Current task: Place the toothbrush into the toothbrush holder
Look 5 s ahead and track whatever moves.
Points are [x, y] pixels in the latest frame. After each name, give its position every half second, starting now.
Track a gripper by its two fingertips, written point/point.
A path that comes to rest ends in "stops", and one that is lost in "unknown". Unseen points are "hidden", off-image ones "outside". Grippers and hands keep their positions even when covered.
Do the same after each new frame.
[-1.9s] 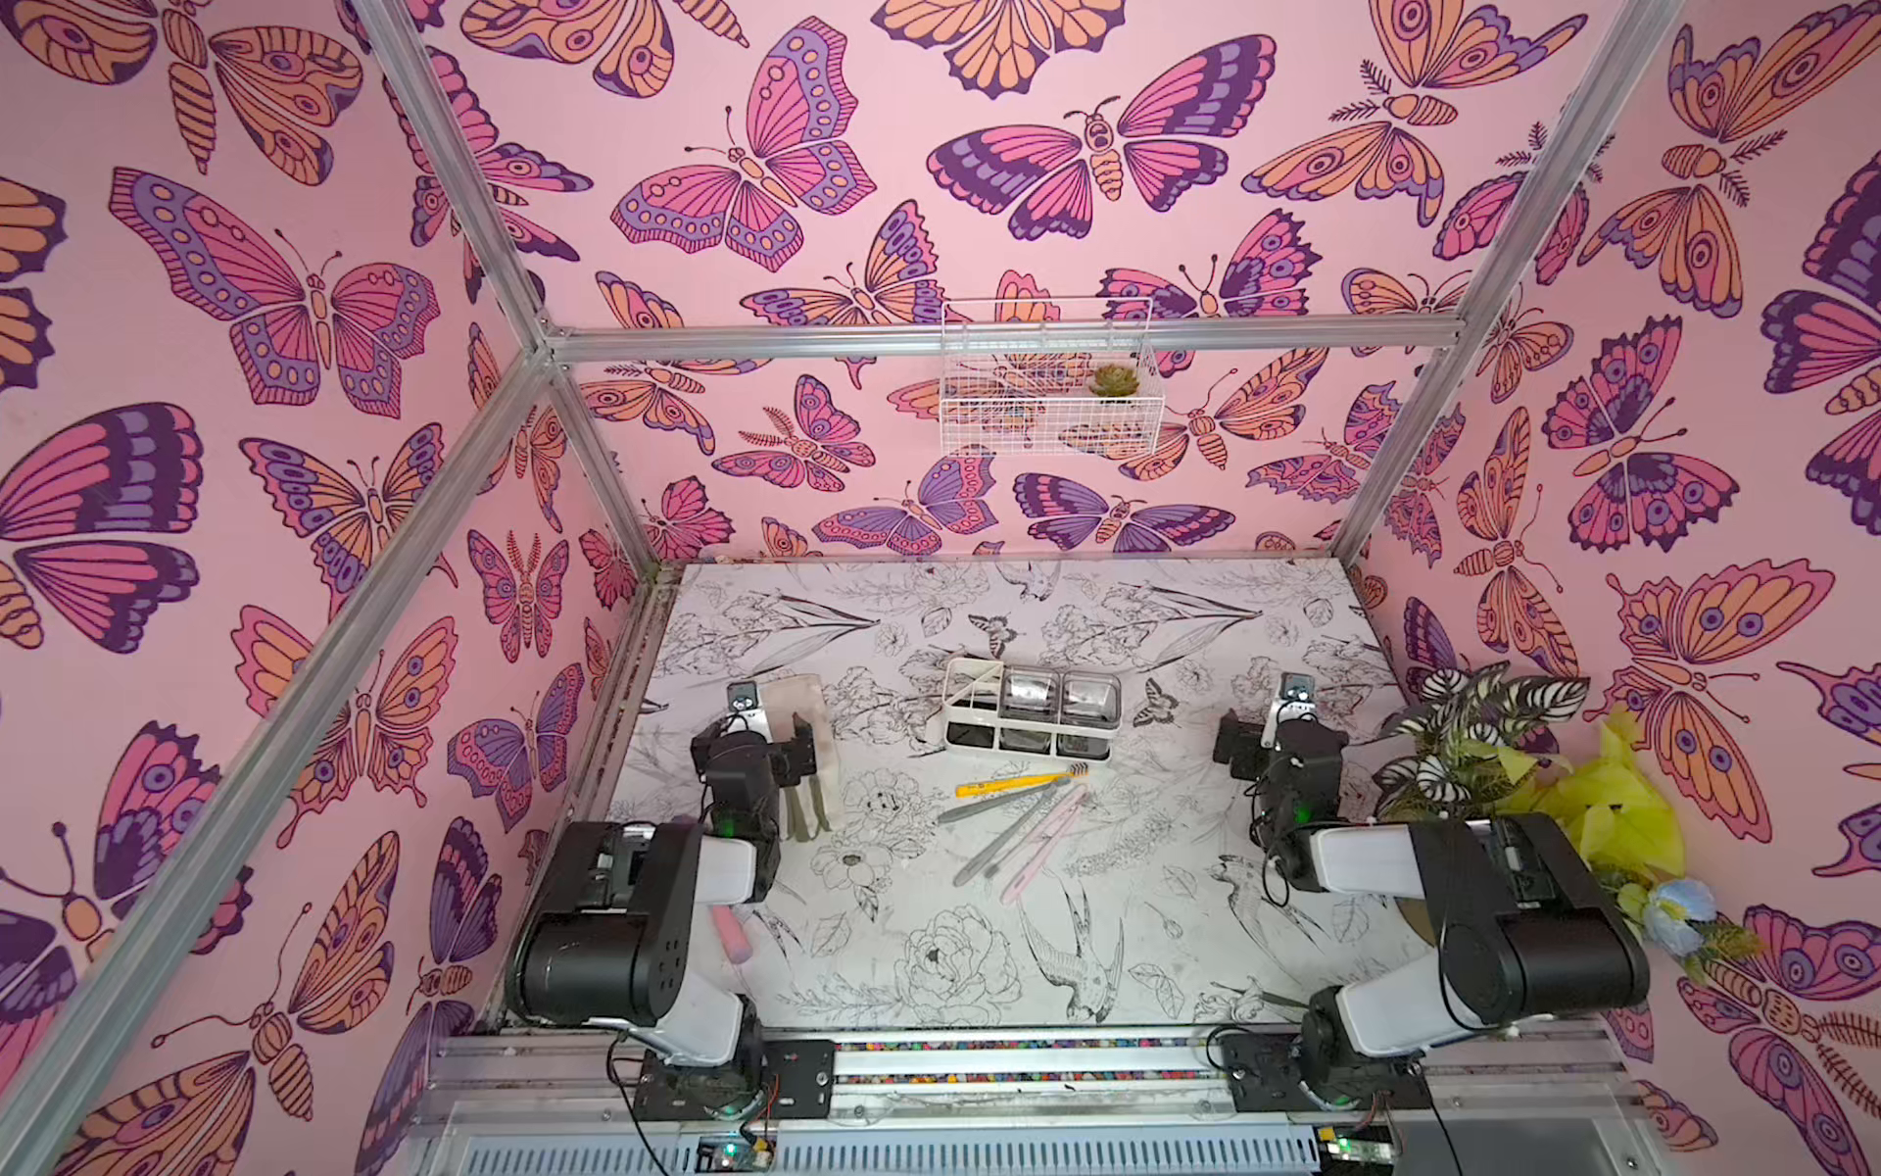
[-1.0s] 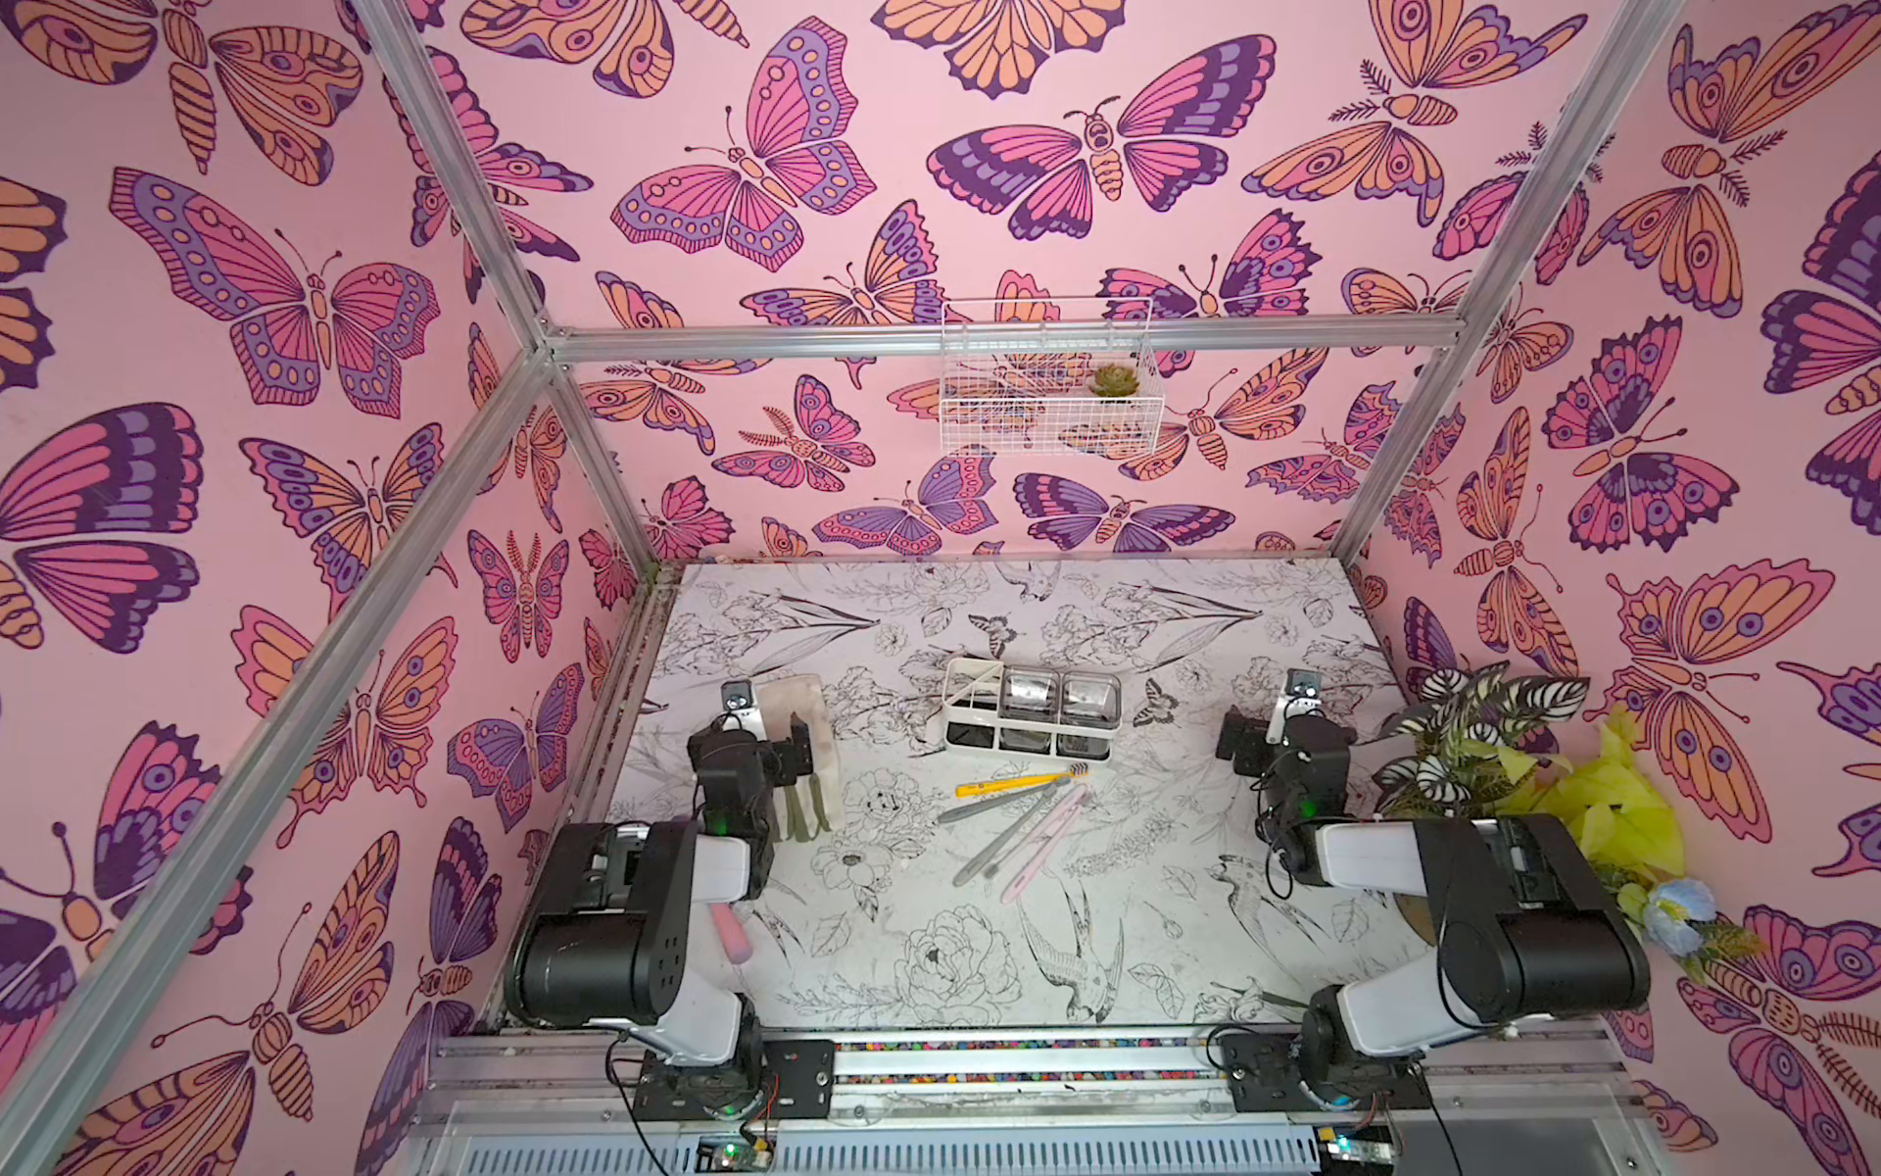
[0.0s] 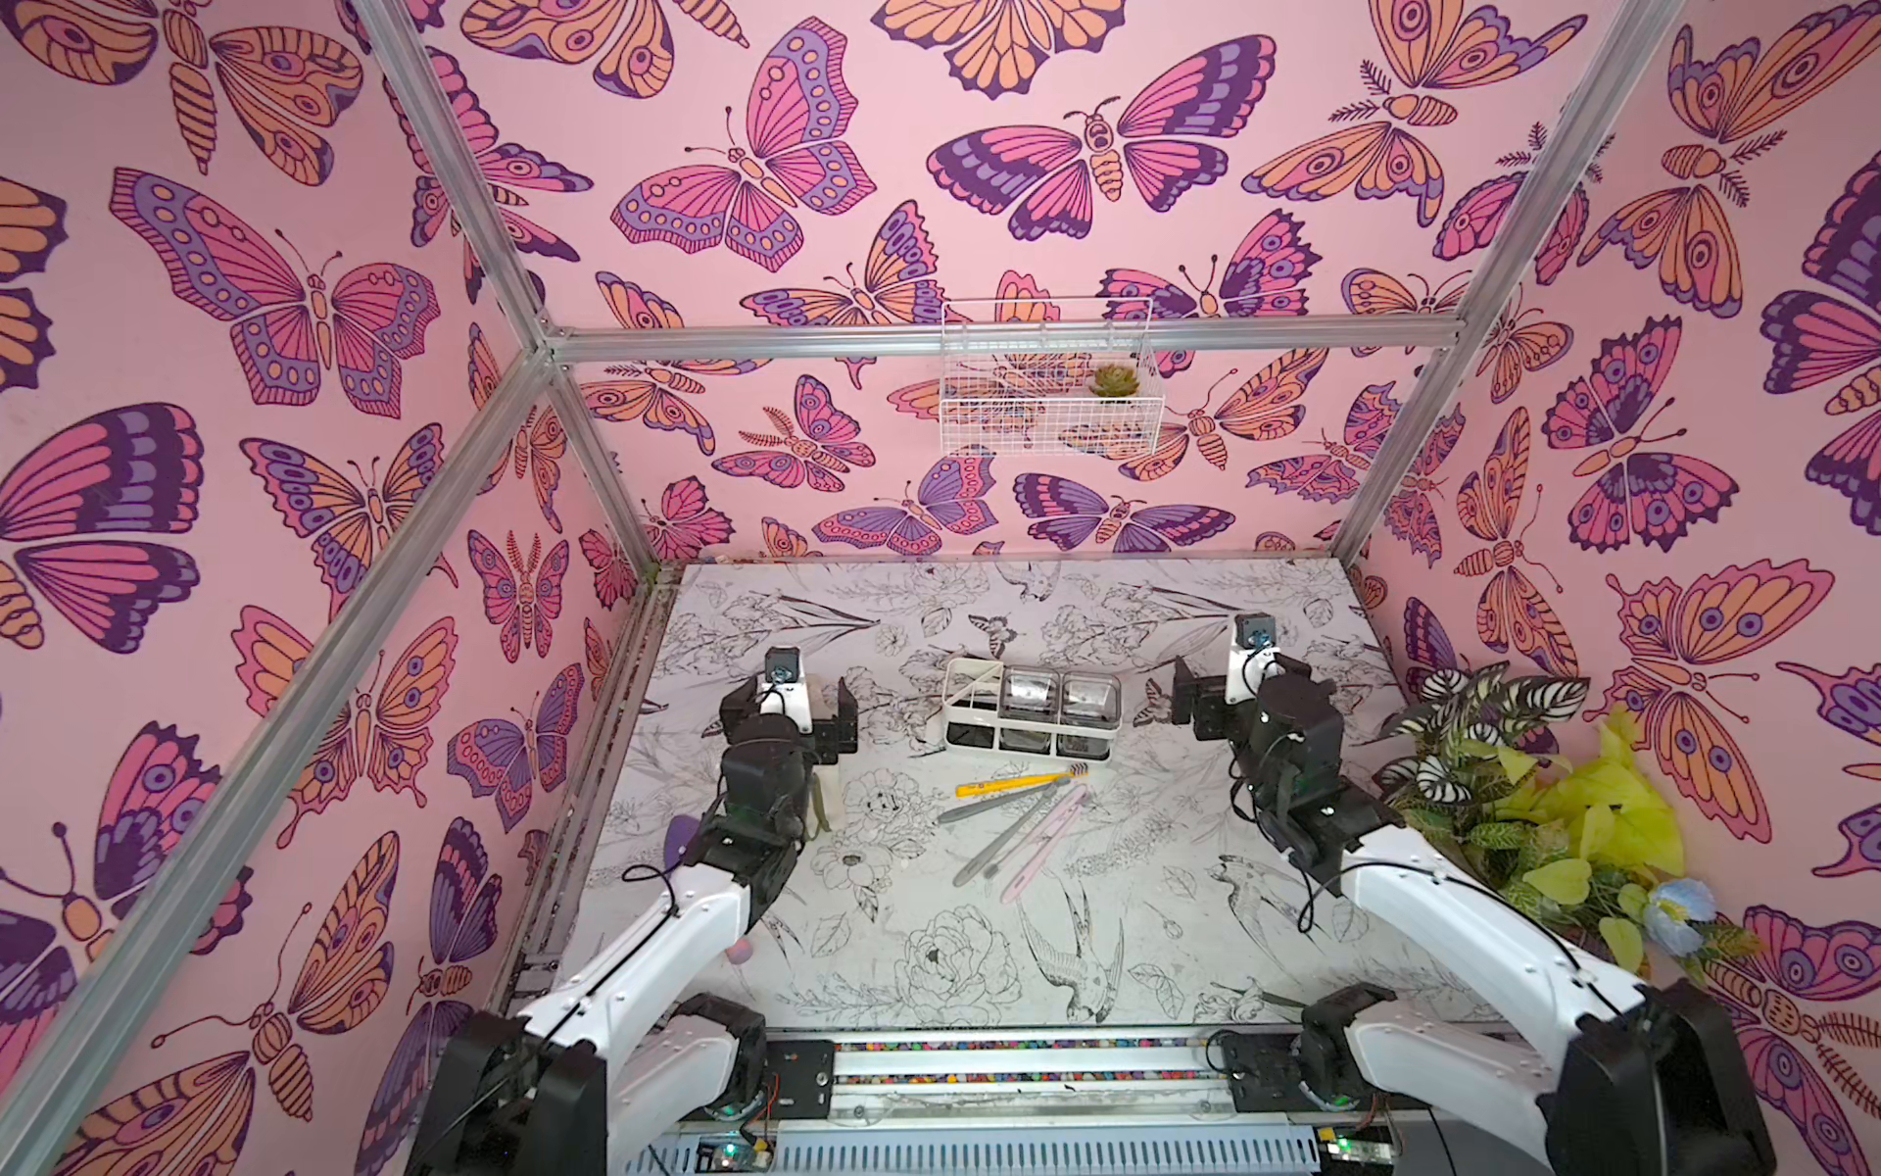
left gripper: [732, 700]/[846, 688] [771, 723]/[884, 721] [811, 747]/[921, 754] [834, 761]/[943, 772] stops
right gripper: [1181, 667]/[1293, 667] [1145, 733]/[1238, 717] [1109, 799]/[1182, 767] [1081, 841]/[1131, 800] [1064, 841]/[1087, 800] [1065, 835]/[1079, 795] [1069, 828]/[1079, 789] [1067, 819]/[1076, 786] [1064, 815]/[1073, 785] [1055, 811]/[1070, 803] [1061, 817]/[1076, 808]

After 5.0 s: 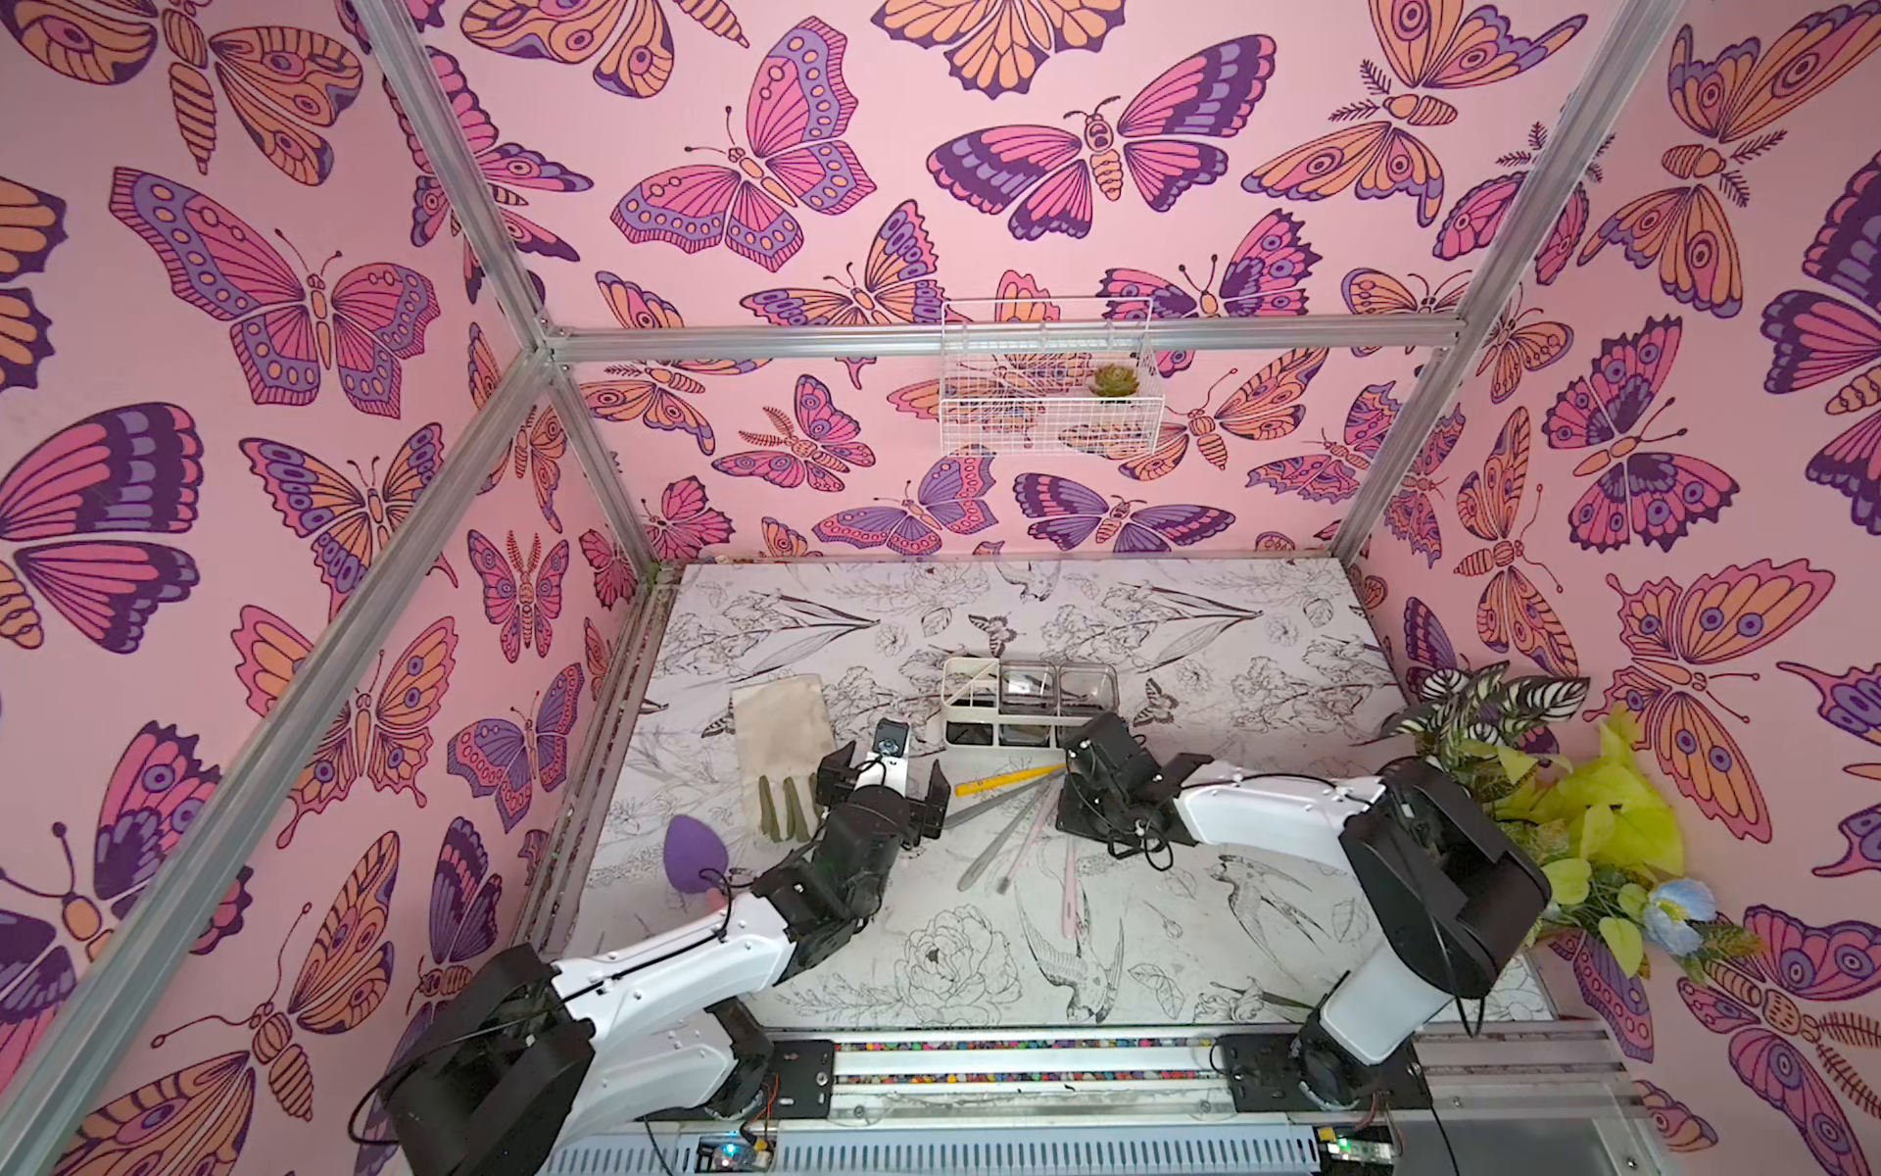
pink toothbrush: [1070, 867] [1073, 870] [1073, 870] [1073, 870] [1075, 876] [1085, 882] [1105, 850] [1111, 823] [1066, 757] [1015, 707] [996, 697]
left gripper: [826, 759]/[937, 767] [858, 759]/[967, 782] [854, 756]/[965, 778] [852, 756]/[964, 776] [849, 757]/[962, 776] [846, 759]/[961, 776] [855, 761]/[967, 785] [861, 761]/[970, 788] [861, 761]/[969, 787] [859, 759]/[967, 785] [875, 747]/[988, 792]
right gripper: [1061, 817]/[1076, 808] [1108, 829]/[1120, 808] [1081, 829]/[1099, 815] [1059, 831]/[1085, 823] [1052, 830]/[1080, 826] [1067, 838]/[1085, 835] [1093, 808]/[1108, 806] [1099, 791]/[1114, 788] [1057, 739]/[1071, 732] [1009, 684]/[1019, 676] [987, 676]/[996, 664]

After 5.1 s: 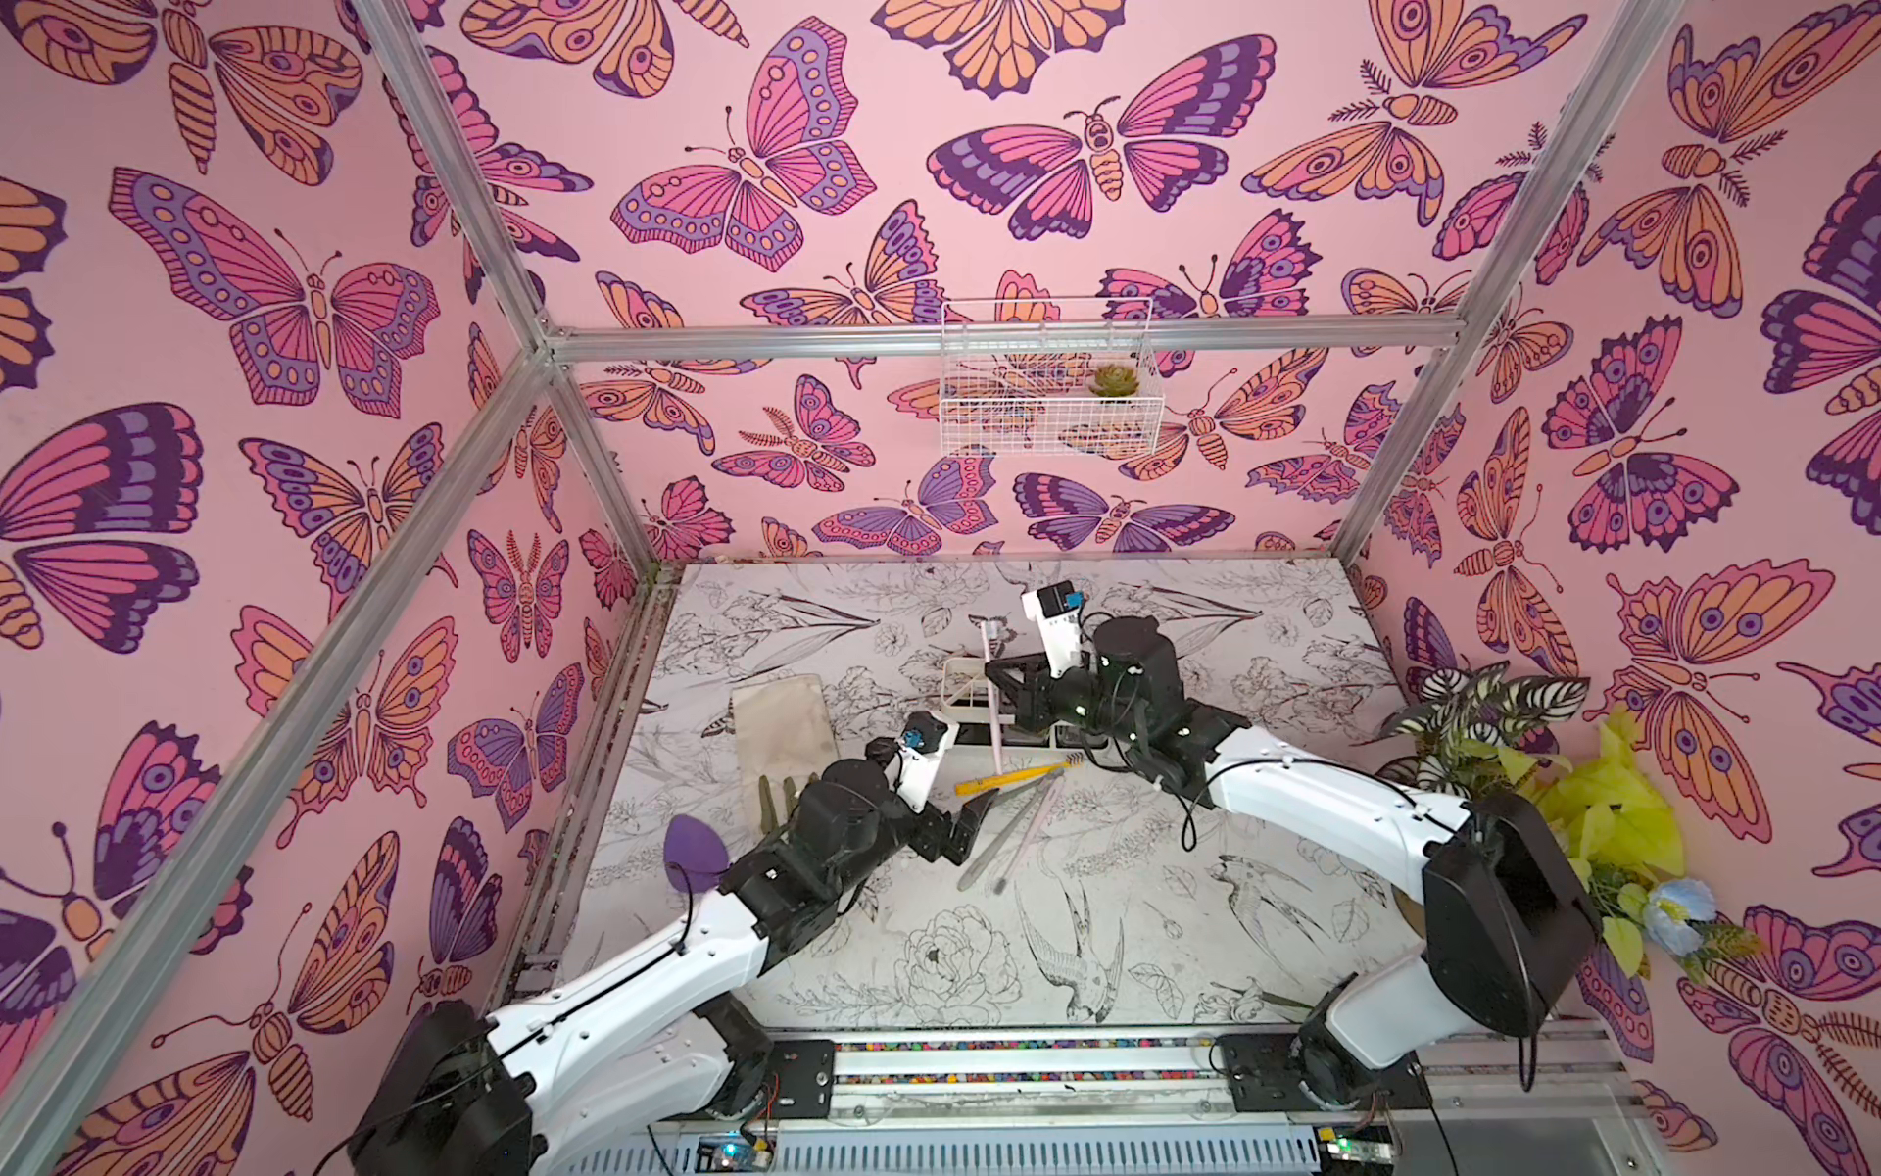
pink toothbrush: [993, 697] [982, 694] [985, 697] [991, 706] [988, 709] [986, 706] [985, 706] [987, 708] [979, 696] [955, 656] [958, 638]
left gripper: [879, 744]/[993, 794] [899, 735]/[1011, 797] [905, 729]/[996, 764] [908, 732]/[996, 764] [946, 726]/[999, 744] [960, 726]/[990, 735] [959, 726]/[989, 734] [933, 726]/[999, 745] [889, 728]/[988, 748] [826, 732]/[926, 729] [808, 735]/[908, 726]
right gripper: [985, 676]/[993, 664] [976, 670]/[985, 659] [982, 676]/[988, 664] [985, 688]/[993, 676] [985, 697]/[993, 685] [985, 698]/[993, 685] [984, 699]/[993, 684] [982, 698]/[993, 681] [976, 665]/[992, 651] [952, 617]/[970, 606] [952, 609]/[970, 597]

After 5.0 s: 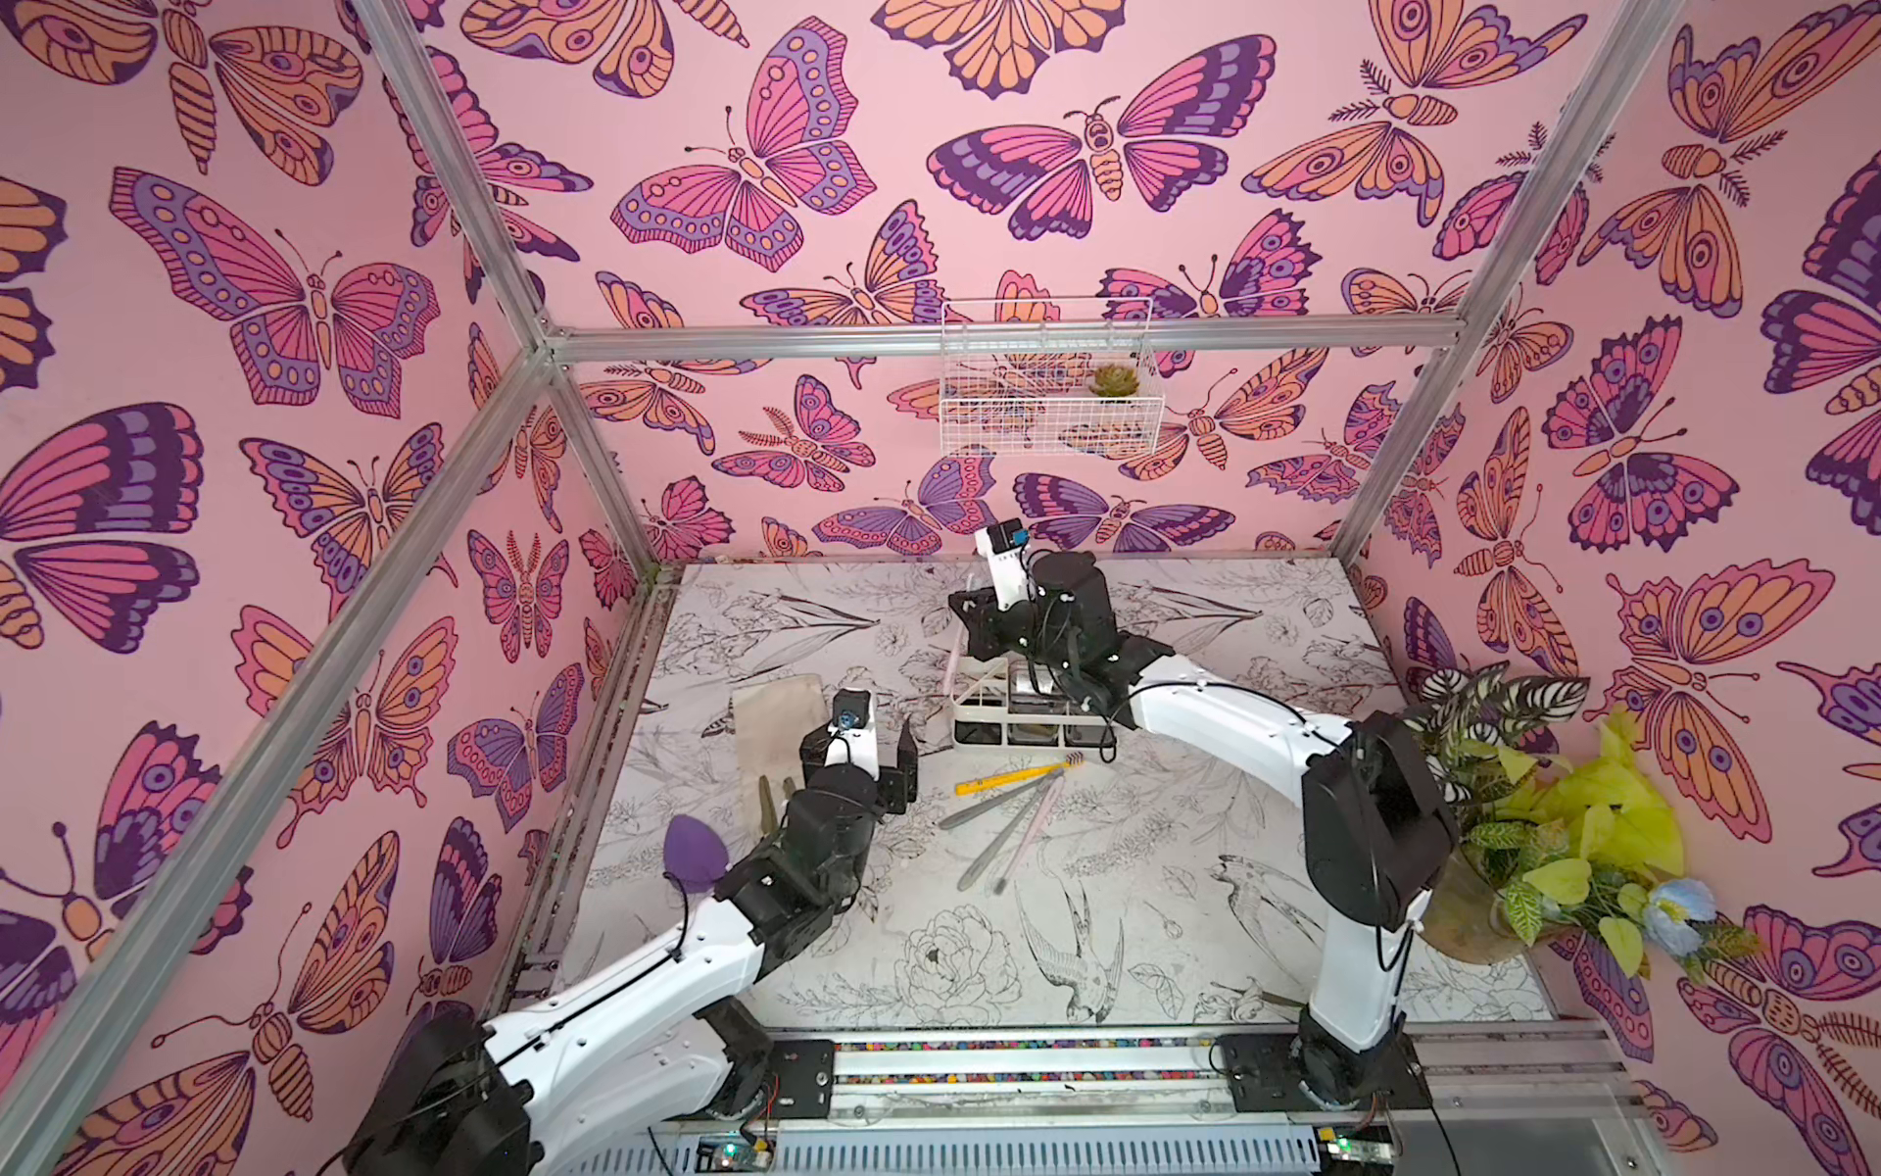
pink toothbrush: [958, 638] [988, 623] [985, 647] [970, 676] [964, 688] stops
left gripper: [808, 735]/[908, 726] [811, 735]/[908, 726] [811, 735]/[908, 729] [817, 738]/[914, 732] [820, 738]/[917, 735] [823, 738]/[921, 735] [826, 738]/[926, 737] [848, 739]/[942, 743] [895, 740]/[972, 750] [914, 760]/[981, 774] [938, 795]/[993, 816]
right gripper: [952, 609]/[970, 597] [991, 579]/[1005, 567] [985, 600]/[1002, 591] [967, 626]/[988, 620] [964, 638]/[985, 632] [963, 643]/[993, 634] [975, 639]/[1021, 630] [1027, 644]/[1082, 641] [1110, 713]/[1170, 710] [1148, 751]/[1197, 752] [1133, 761]/[1164, 772]

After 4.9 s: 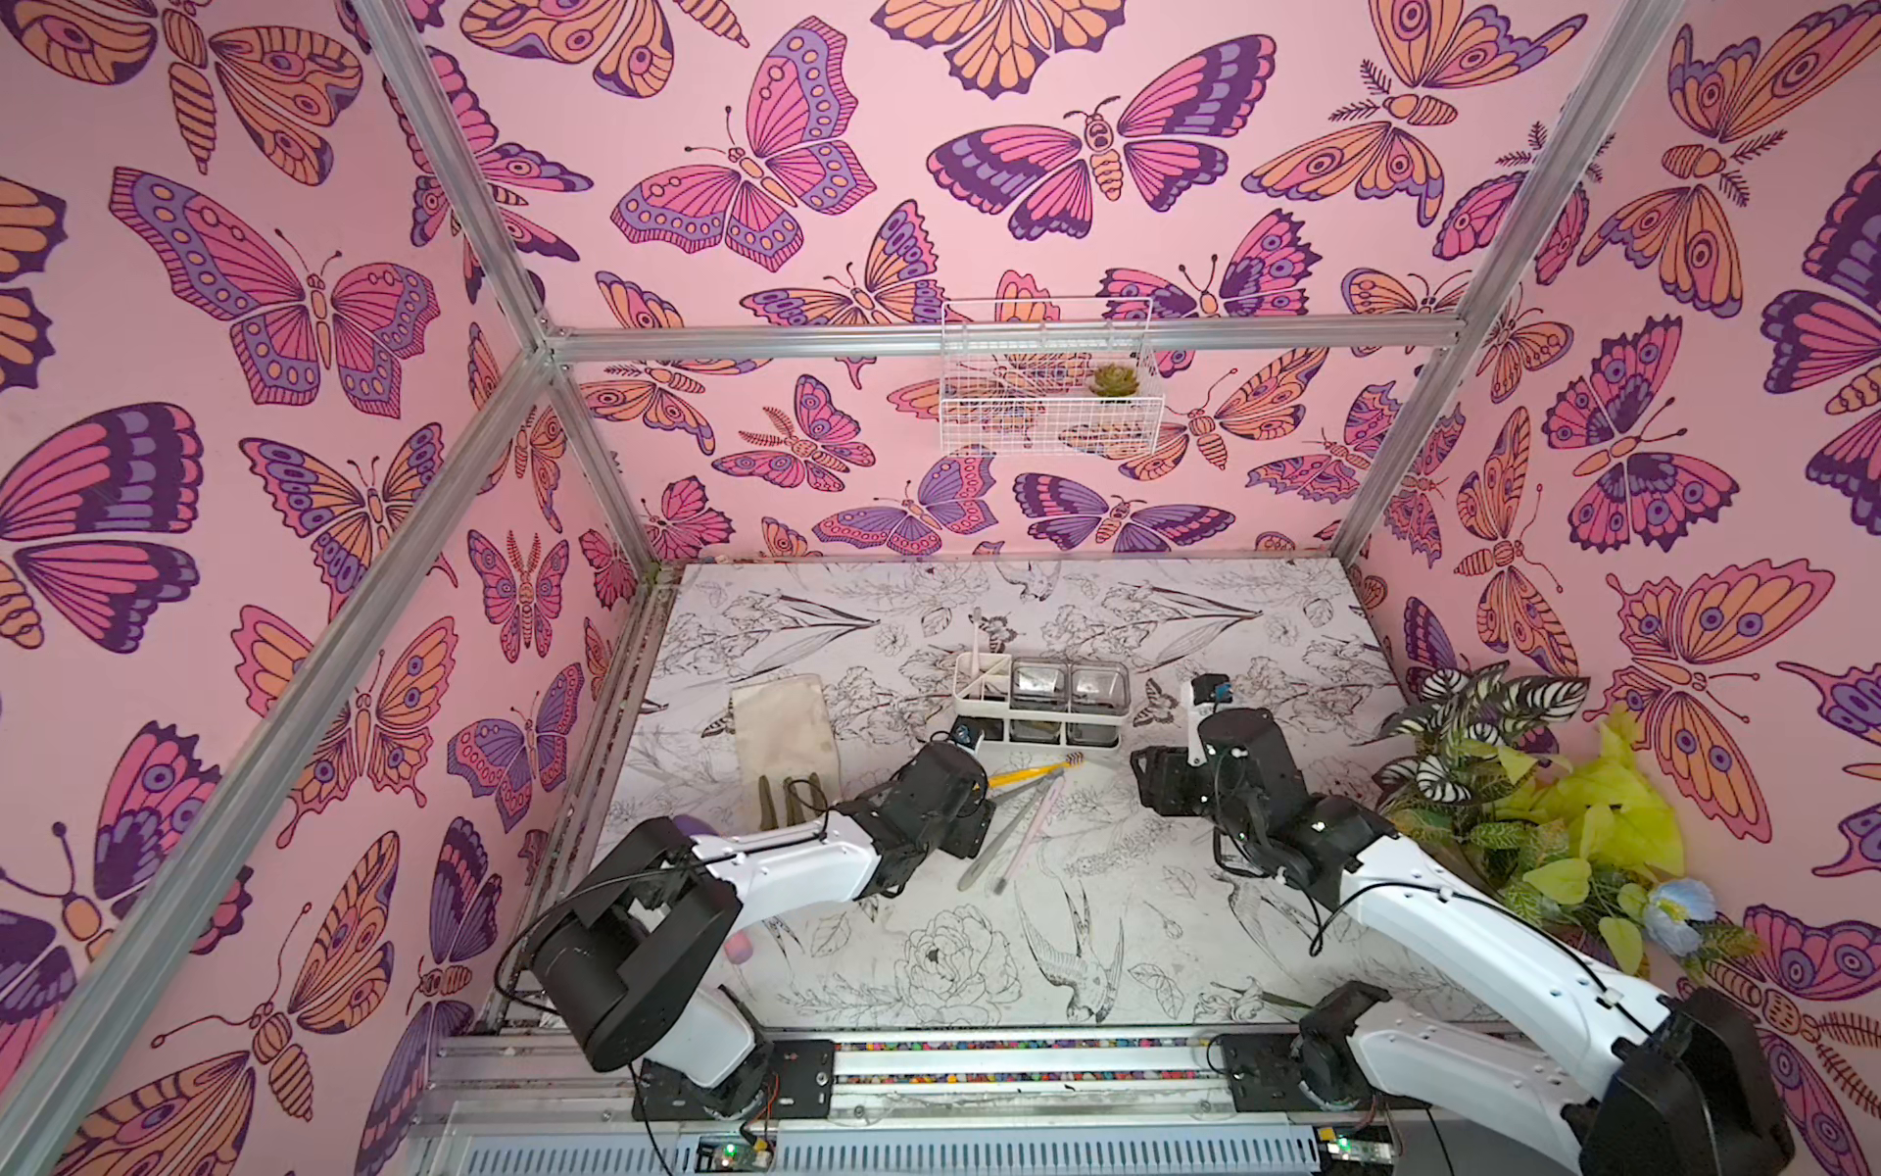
left gripper: [935, 791]/[991, 811] [953, 810]/[1005, 832] [966, 817]/[1011, 841] [972, 817]/[1015, 839] [979, 820]/[1019, 839] [989, 823]/[1023, 842] [999, 828]/[1026, 844] [1007, 817]/[1030, 832] [1013, 803]/[1039, 817] [1004, 806]/[1032, 823] [989, 823]/[1021, 843]
right gripper: [1132, 759]/[1164, 770] [1138, 769]/[1164, 781] [1147, 771]/[1169, 785] [1152, 774]/[1173, 789] [1153, 778]/[1173, 792] [1154, 780]/[1175, 795] [1155, 782]/[1176, 797] [1122, 796]/[1147, 801] [1093, 783]/[1119, 789] [1114, 776]/[1139, 787] [1137, 781]/[1160, 795]

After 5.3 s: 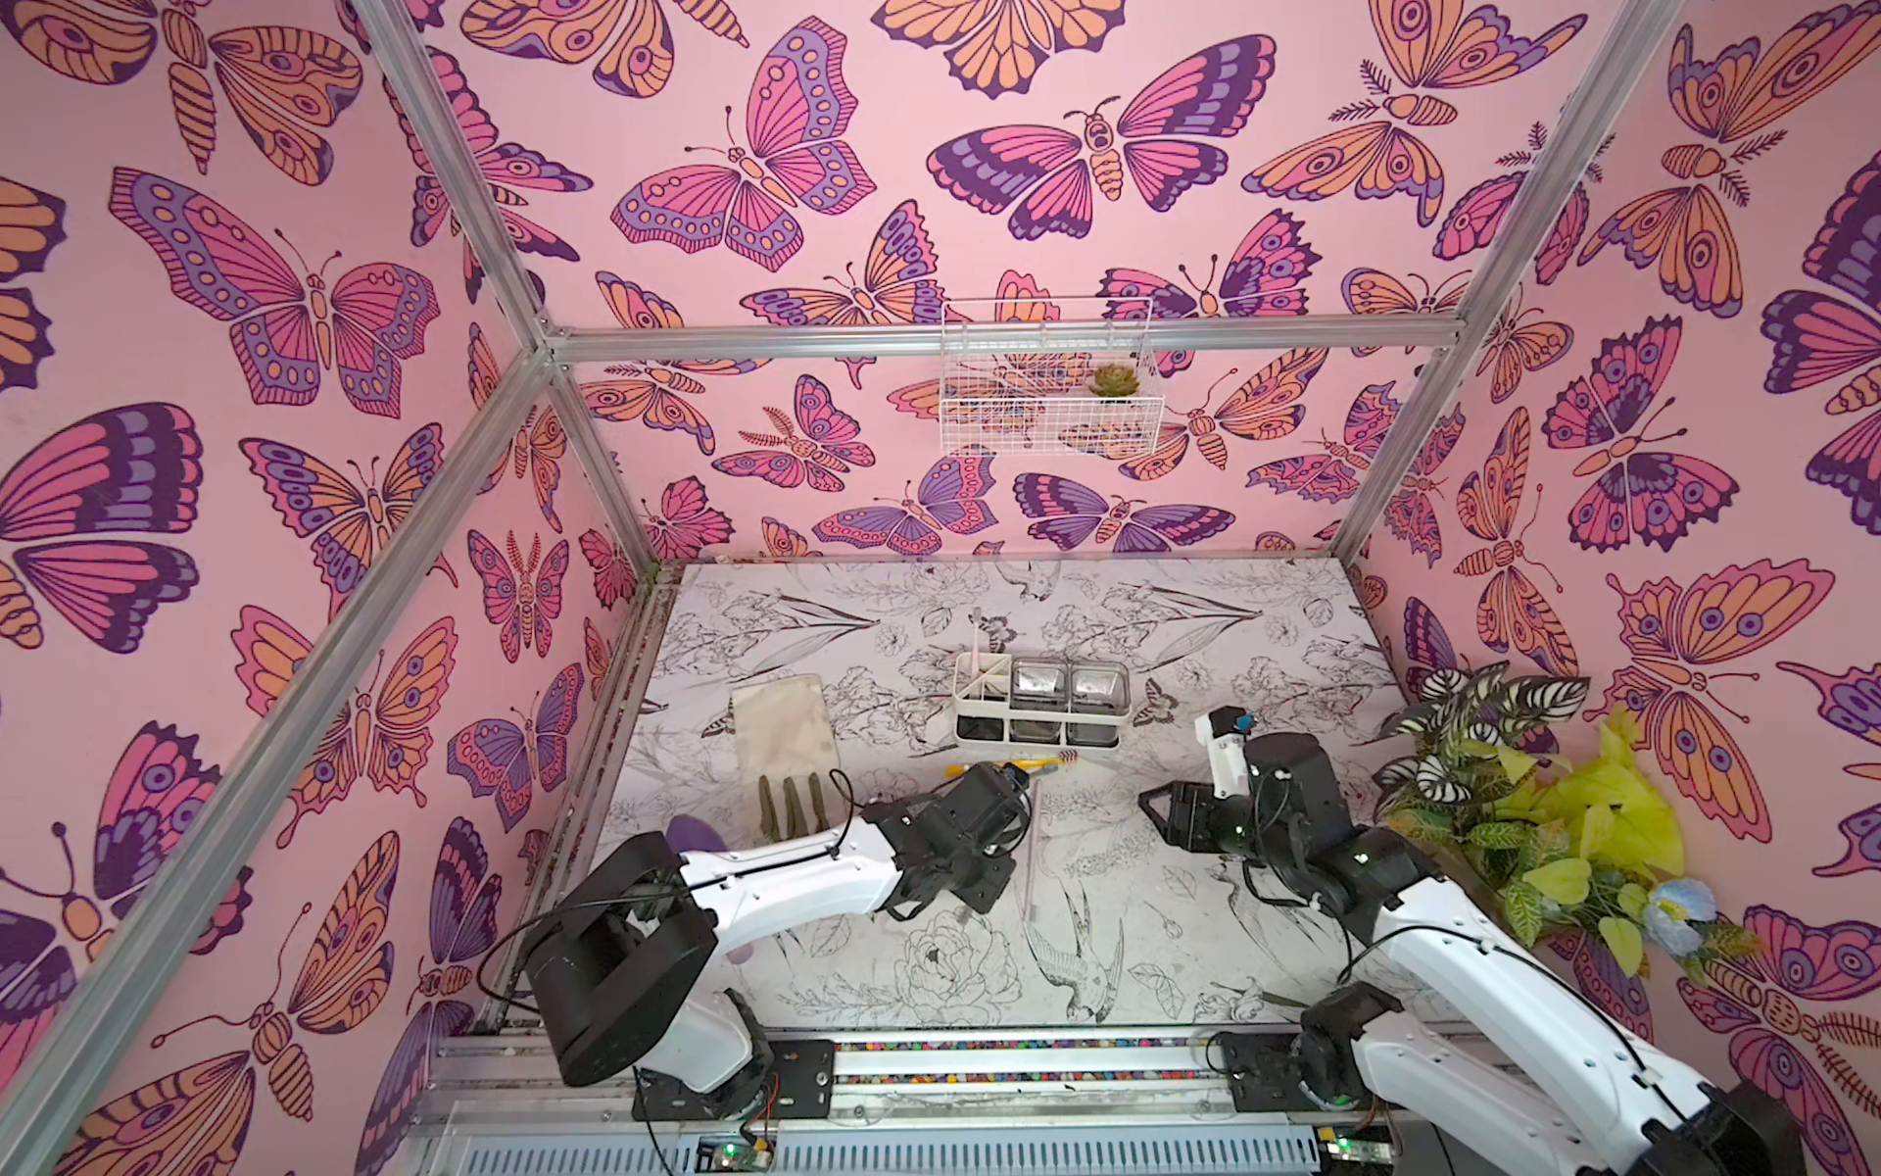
grey toothbrush: hidden hidden hidden hidden [1161, 932] [1235, 981] [1240, 976] hidden hidden hidden hidden
left gripper: [979, 841]/[1014, 864] [982, 856]/[1016, 878] [993, 854]/[1022, 872] [999, 839]/[1026, 857] [1013, 804]/[1040, 821] [1039, 820]/[1066, 838] [1104, 873]/[1134, 891] [1152, 917]/[1183, 936] [1200, 961]/[1232, 982] [1225, 979]/[1256, 998] [1234, 979]/[1264, 997]
right gripper: [1140, 794]/[1164, 806] [1141, 795]/[1165, 807] [1143, 801]/[1166, 812] [1138, 807]/[1168, 809] [1135, 806]/[1186, 799] [1183, 784]/[1226, 796] [1260, 760]/[1284, 774] [1295, 748]/[1320, 753] [1329, 737]/[1355, 732] [1343, 732]/[1370, 723] [1343, 732]/[1370, 723]

